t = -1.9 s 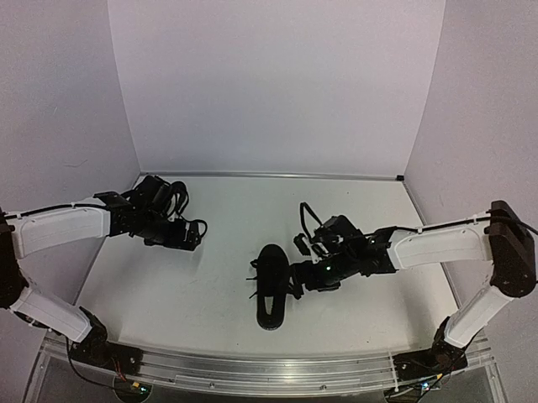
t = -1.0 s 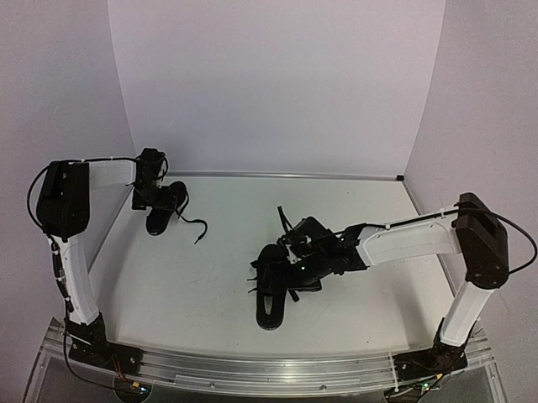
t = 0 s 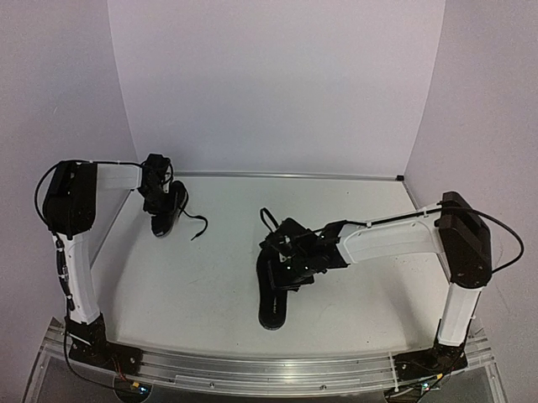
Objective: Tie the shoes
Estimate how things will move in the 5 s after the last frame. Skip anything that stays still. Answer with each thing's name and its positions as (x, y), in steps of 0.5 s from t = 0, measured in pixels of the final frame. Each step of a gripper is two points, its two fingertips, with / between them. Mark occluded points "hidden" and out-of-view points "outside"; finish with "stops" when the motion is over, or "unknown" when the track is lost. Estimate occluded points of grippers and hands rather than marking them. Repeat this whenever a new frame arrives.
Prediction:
black shoe with tied laces: (272, 286) (347, 245) (363, 240) (361, 246) stops
black shoe with long loose laces: (170, 209) (234, 232) (269, 263) (269, 266) (252, 256) (250, 259) (250, 264) (243, 260) (248, 236) (245, 232) (239, 265)
left gripper: (166, 213)/(167, 210) (228, 238)/(230, 235) (267, 273)/(269, 270) (268, 279)/(270, 276) (251, 270)/(254, 266) (247, 272)/(250, 268) (246, 277)/(249, 273) (240, 273)/(243, 269) (243, 249)/(246, 246) (240, 246)/(242, 242) (236, 276)/(239, 273)
right gripper: (273, 286)/(272, 281) (347, 244)/(346, 240) (360, 239)/(359, 234) (343, 245)/(338, 239) (305, 271)/(298, 264) (276, 277)/(267, 266) (283, 248)/(277, 239) (291, 252)/(285, 242) (277, 287)/(263, 266) (265, 257)/(262, 244) (293, 233)/(292, 230)

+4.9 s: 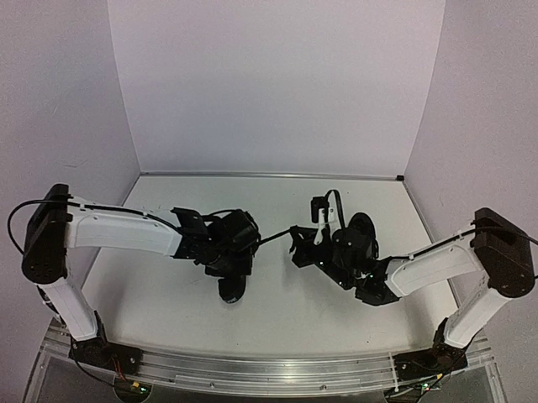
black shoe with long loose laces: (238, 264) (245, 274) (247, 278) (247, 278) (247, 278) (247, 278) (247, 278) (247, 278) (247, 278) (249, 279) (252, 282)
left gripper: (235, 275)/(237, 272) (243, 282)/(248, 279) (259, 243)/(265, 236) (264, 236)/(272, 230) (262, 244)/(271, 241) (259, 241)/(261, 240) (252, 235)/(254, 234) (232, 224)/(234, 222) (233, 268)/(235, 266) (241, 272)/(242, 269) (231, 277)/(234, 269)
right gripper: (292, 231)/(290, 228) (304, 245)/(303, 242) (306, 261)/(305, 257) (304, 268)/(303, 265) (303, 270)/(303, 268) (303, 272)/(302, 269) (304, 273)/(303, 271) (295, 275)/(294, 273) (271, 284)/(271, 281) (282, 292)/(282, 290) (308, 283)/(308, 278)

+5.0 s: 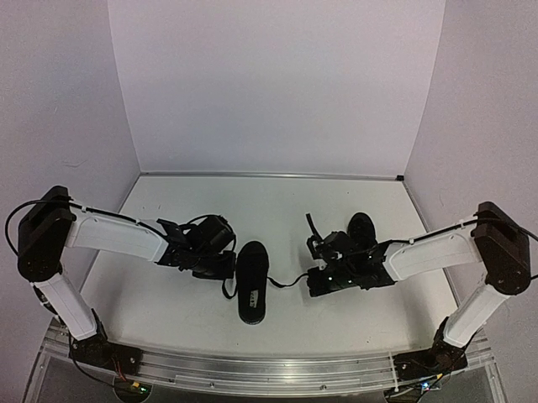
left gripper: (231, 277)/(234, 269) (216, 283)/(219, 276) (224, 278)/(227, 274) (208, 276)/(210, 274) (182, 264)/(181, 258) (187, 270)/(189, 262) (199, 276)/(202, 271) (201, 276)/(203, 273) (198, 272)/(200, 269) (192, 260)/(193, 258) (184, 245)/(184, 242)
right gripper: (308, 283)/(308, 278) (319, 288)/(310, 278) (323, 297)/(318, 290) (332, 297)/(328, 291) (339, 293)/(336, 287) (333, 294)/(330, 288) (324, 292)/(320, 287) (320, 288)/(319, 285) (329, 271)/(329, 269) (293, 261)/(290, 257) (234, 253)/(229, 248)

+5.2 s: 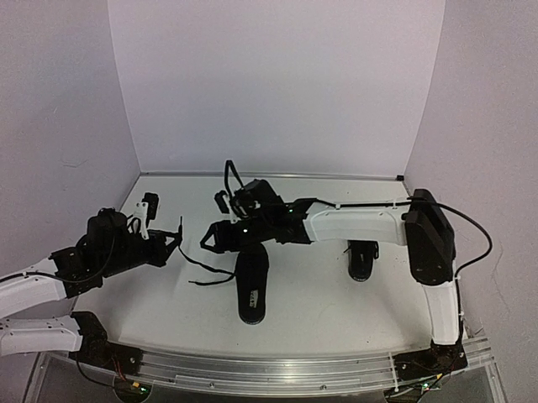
left gripper: (180, 238)/(180, 235) (194, 241)/(194, 238) (208, 243)/(207, 241) (222, 246)/(221, 243) (235, 258)/(234, 256) (242, 270)/(241, 268) (243, 274)/(242, 272) (246, 279)/(245, 277) stops
right gripper: (206, 249)/(200, 243) (222, 255)/(217, 250) (238, 261)/(235, 256) (254, 267)/(252, 262) (257, 269)/(254, 264) (257, 270)/(255, 265) (257, 273)/(255, 268) (265, 271)/(263, 267) (266, 282)/(263, 278) (260, 286)/(259, 283) (260, 282)/(259, 280)

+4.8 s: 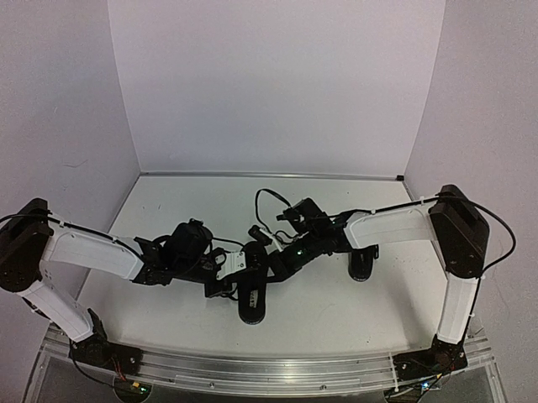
left gripper: (247, 280)/(246, 277) (246, 277)/(244, 271) (226, 257)/(222, 251) (230, 266)/(228, 261) (231, 281)/(232, 274) (229, 284)/(231, 280) (206, 253)/(207, 250) (183, 246)/(184, 243) (166, 259)/(168, 256) (163, 265)/(164, 262) (174, 266)/(176, 264)
right gripper: (259, 282)/(258, 280) (260, 283)/(259, 280) (269, 284)/(268, 281) (277, 291)/(276, 288) (281, 293)/(281, 291) (284, 294)/(283, 291) (305, 280)/(304, 278) (335, 280)/(335, 278) (366, 290)/(365, 287) (364, 289)/(363, 285) (353, 288)/(352, 284)

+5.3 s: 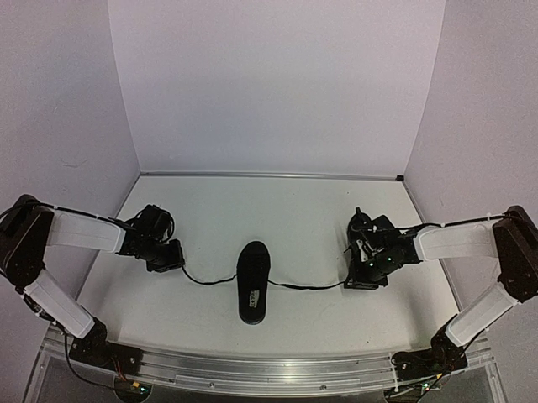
left gripper: (182, 267)/(183, 264) (169, 247)/(165, 233) (175, 229)/(177, 209) (202, 238)/(210, 214) (230, 266)/(221, 256) (232, 283)/(227, 274) (231, 283)/(229, 279) (235, 270)/(234, 268) (245, 254)/(244, 252) stops
right gripper: (345, 287)/(344, 284) (352, 274)/(345, 265) (348, 247)/(339, 236) (332, 230)/(315, 218) (318, 238)/(301, 230) (316, 252)/(303, 246) (316, 254)/(303, 248) (315, 252)/(301, 247) (294, 250)/(283, 245) (269, 262)/(263, 254) (264, 260)/(258, 253)

